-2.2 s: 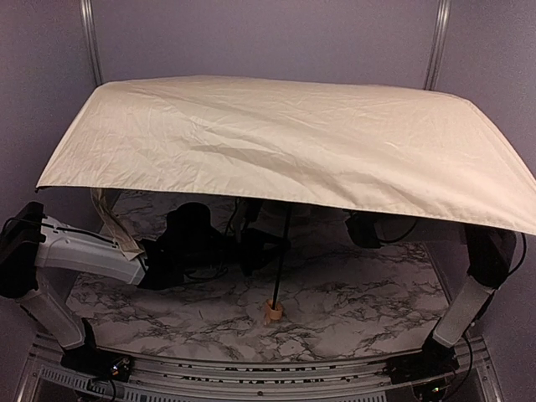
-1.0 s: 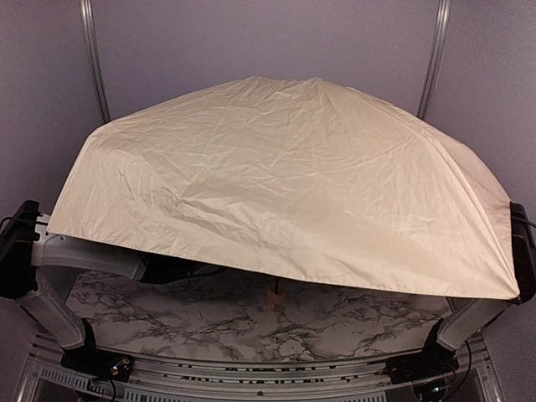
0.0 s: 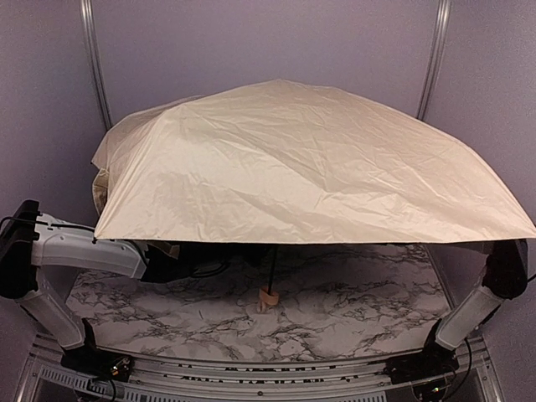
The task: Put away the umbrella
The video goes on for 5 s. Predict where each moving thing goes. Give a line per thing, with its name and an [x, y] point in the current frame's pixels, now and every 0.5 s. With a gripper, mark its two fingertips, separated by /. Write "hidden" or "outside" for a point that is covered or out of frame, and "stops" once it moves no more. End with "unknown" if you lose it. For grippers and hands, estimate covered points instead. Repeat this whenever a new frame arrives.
beige folding umbrella: [301, 173] [300, 171] [290, 184] [280, 196] [279, 203] [288, 183] [295, 151] [293, 134] [296, 129] [298, 138] [300, 142]
robot's left gripper: [282, 234]/[283, 234] [281, 233]/[282, 234] [282, 232]/[283, 233] [265, 224]/[266, 225] [264, 216]/[265, 217] [263, 219]/[272, 226] [268, 232]/[278, 240] [284, 240]/[285, 241] [278, 239]/[279, 240] stops
robot's right gripper: [283, 118]/[298, 119] [278, 128]/[295, 127] [282, 128]/[288, 128] [253, 185]/[261, 180] [248, 187]/[255, 182] [251, 170]/[254, 169] [267, 142]/[268, 141] [275, 129]/[283, 129] [285, 99]/[304, 101] [284, 93]/[299, 94] [281, 91]/[312, 93]

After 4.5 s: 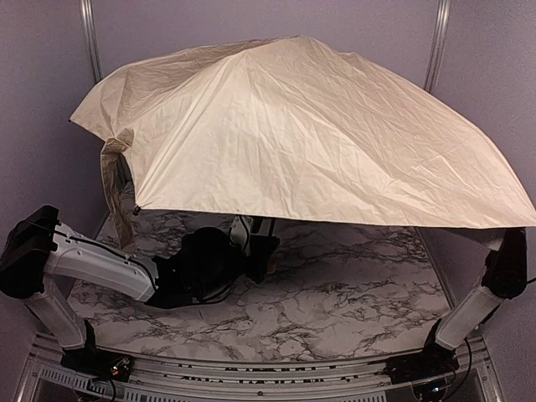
beige folding umbrella: [298, 139] [300, 142] [297, 146] [292, 149] [268, 161] [232, 220] [257, 214] [317, 167] [353, 170] [367, 170] [367, 166]
robot's left gripper: [277, 241]/[278, 241] [276, 242]/[277, 242] [276, 242]/[277, 242] [269, 239]/[270, 239] [252, 237]/[253, 237] [235, 202]/[236, 203] [244, 211]/[250, 214] [255, 272]/[265, 288] [210, 263]/[224, 273] [206, 248]/[221, 265] [232, 251]/[246, 269]
robot's right gripper: [284, 93]/[300, 94] [282, 90]/[313, 93] [295, 88]/[310, 90] [284, 92]/[290, 93] [260, 116]/[265, 115] [222, 194]/[227, 192] [232, 190]/[237, 188] [303, 134]/[307, 133] [348, 121]/[354, 118] [351, 123]/[356, 120] [343, 132]/[348, 128]

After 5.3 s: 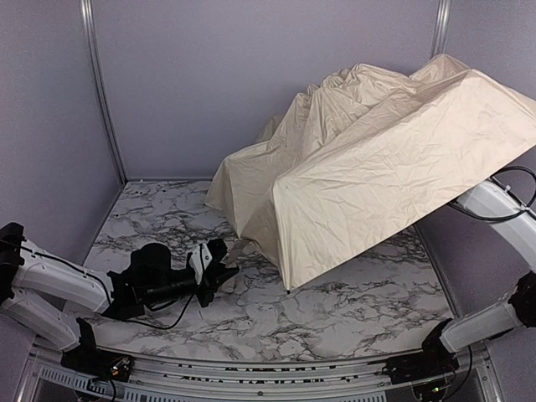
beige folding umbrella: [365, 168] [349, 196] [333, 224] [308, 243] [261, 249] [211, 256] [209, 275] [214, 288] [221, 293] [227, 295] [223, 293]
robot's left gripper: [237, 269]/[237, 269] [224, 262]/[232, 301] [190, 219]/[210, 260] [228, 196]/[245, 227] [225, 200]/[236, 217] [192, 208]/[205, 221] [206, 232]/[215, 250] [235, 251]/[237, 272] [245, 246]/[249, 266] [250, 255]/[256, 272] [238, 252]/[245, 267]
robot's right gripper: [345, 129]/[350, 126] [324, 161]/[327, 156] [299, 184]/[301, 177] [251, 234]/[251, 227] [249, 260]/[249, 230] [341, 209]/[363, 193] [310, 211]/[318, 165] [251, 284]/[241, 238] [241, 275]/[233, 248] [251, 280]/[246, 258] [261, 277]/[258, 249]

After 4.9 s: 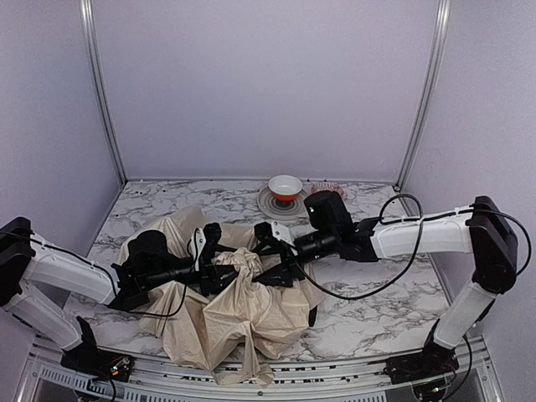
beige folding umbrella: [223, 293] [221, 291] [213, 282] [220, 283] [234, 277] [251, 267] [283, 231] [291, 224] [276, 248] [269, 254] [256, 271]
robot's left gripper: [239, 253]/[246, 268] [237, 251]/[243, 266] [218, 240]/[223, 259] [249, 246]/[250, 268] [264, 241]/[264, 262] [252, 218]/[263, 246] [197, 193]/[218, 232] [212, 209]/[232, 242] [272, 223]/[276, 241] [270, 231]/[270, 231] [236, 268]/[237, 268]
robot's right gripper: [255, 279]/[253, 254] [285, 263]/[283, 225] [313, 275]/[314, 238] [249, 298]/[240, 254] [244, 286]/[240, 269] [264, 269]/[263, 255] [304, 227]/[306, 216] [313, 225]/[313, 223] [280, 247]/[280, 244] [273, 241]/[272, 229] [291, 247]/[296, 213]

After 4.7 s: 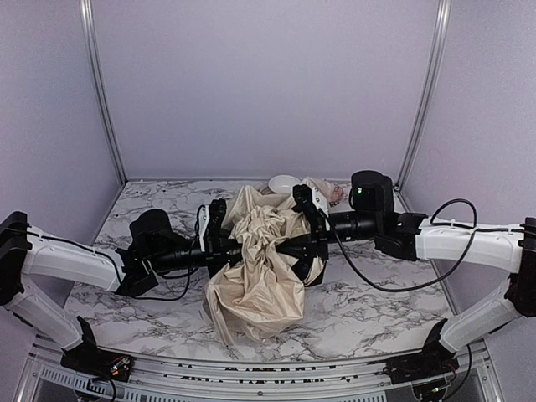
beige folding umbrella: [265, 258] [251, 280] [245, 288] [250, 280] [255, 272] [271, 262] [289, 228] [276, 247] [269, 254] [263, 266] [254, 285]
robot's left gripper: [258, 243]/[258, 244] [234, 281]/[234, 281] [224, 278]/[224, 279] [250, 268]/[250, 269] [257, 243]/[257, 256] [214, 188]/[231, 220] [207, 228]/[220, 265] [260, 210]/[270, 245] [280, 227]/[282, 247] [258, 234]/[261, 251] [240, 258]/[236, 277]
robot's right gripper: [274, 245]/[276, 220] [316, 247]/[317, 211] [294, 278]/[285, 242] [254, 310]/[233, 267] [254, 278]/[250, 263] [274, 262]/[272, 249] [299, 219]/[302, 207] [269, 251]/[269, 239] [263, 258]/[261, 245] [277, 262]/[274, 222] [324, 263]/[314, 217]

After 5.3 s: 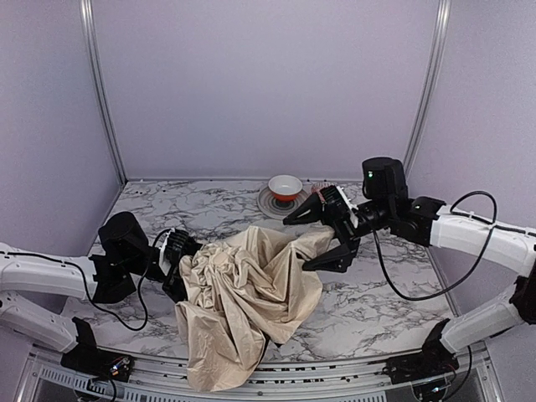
beige folding umbrella: [246, 296] [249, 291] [253, 281] [260, 284] [279, 271] [293, 269] [293, 277] [288, 283] [286, 259] [285, 225] [267, 269]
robot's left gripper: [239, 273]/[233, 292] [253, 269]/[249, 287] [250, 243]/[252, 257] [246, 234]/[251, 277] [212, 231]/[225, 272] [233, 247]/[241, 285] [253, 261]/[257, 286] [247, 254]/[247, 254] [241, 227]/[241, 227] [245, 260]/[245, 260] [239, 242]/[239, 242]
robot's right gripper: [304, 268]/[285, 224] [258, 302]/[232, 264] [251, 266]/[245, 251] [271, 258]/[270, 255] [302, 232]/[301, 229] [314, 239]/[312, 237] [319, 235]/[317, 233] [318, 237]/[316, 234] [295, 268]/[294, 265] [309, 191]/[309, 188] [297, 228]/[296, 225]

